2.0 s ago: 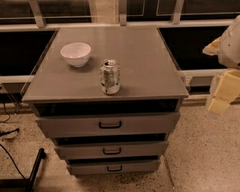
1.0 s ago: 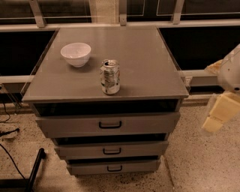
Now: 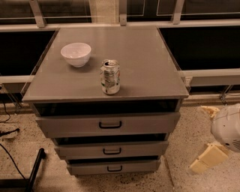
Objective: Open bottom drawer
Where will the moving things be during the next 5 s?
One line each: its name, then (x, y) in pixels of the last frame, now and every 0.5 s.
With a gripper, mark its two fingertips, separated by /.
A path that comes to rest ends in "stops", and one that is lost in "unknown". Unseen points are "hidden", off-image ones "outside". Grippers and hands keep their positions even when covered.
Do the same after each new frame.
white robot gripper with yellow fingers: (198, 108)/(190, 171) (195, 122)/(187, 184) (187, 138)/(180, 190) (183, 148)/(178, 190) (178, 158)/(174, 190) (173, 165)/(170, 190) (165, 172)/(164, 190) (161, 177)/(160, 190) (156, 178)/(156, 190) (149, 175)/(150, 190) (141, 172)/(143, 190)

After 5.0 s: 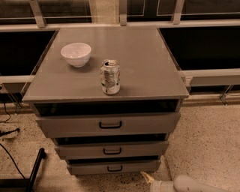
white robot gripper with yellow fingers: (141, 172)/(143, 190) (141, 172)/(143, 190) (141, 171)/(143, 190) (140, 169)/(142, 190) (139, 167)/(142, 190) (137, 163)/(141, 190) (136, 160)/(141, 190) (138, 158)/(141, 190) (141, 157)/(142, 190) stops

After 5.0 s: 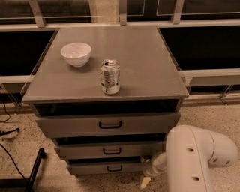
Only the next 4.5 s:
gray drawer with black handle: (114, 167) (114, 167) (114, 167) (114, 167) (114, 168) (114, 169) (114, 170) (114, 172) (114, 174) (114, 175)
white robot gripper with yellow fingers: (141, 157)/(142, 188) (141, 157)/(142, 189) (142, 157)/(143, 190) (142, 157)/(143, 190) (142, 157)/(143, 190) (143, 160)/(144, 190) (144, 161)/(145, 190) (146, 165)/(148, 190) (148, 169)/(151, 190) (149, 172)/(153, 190)

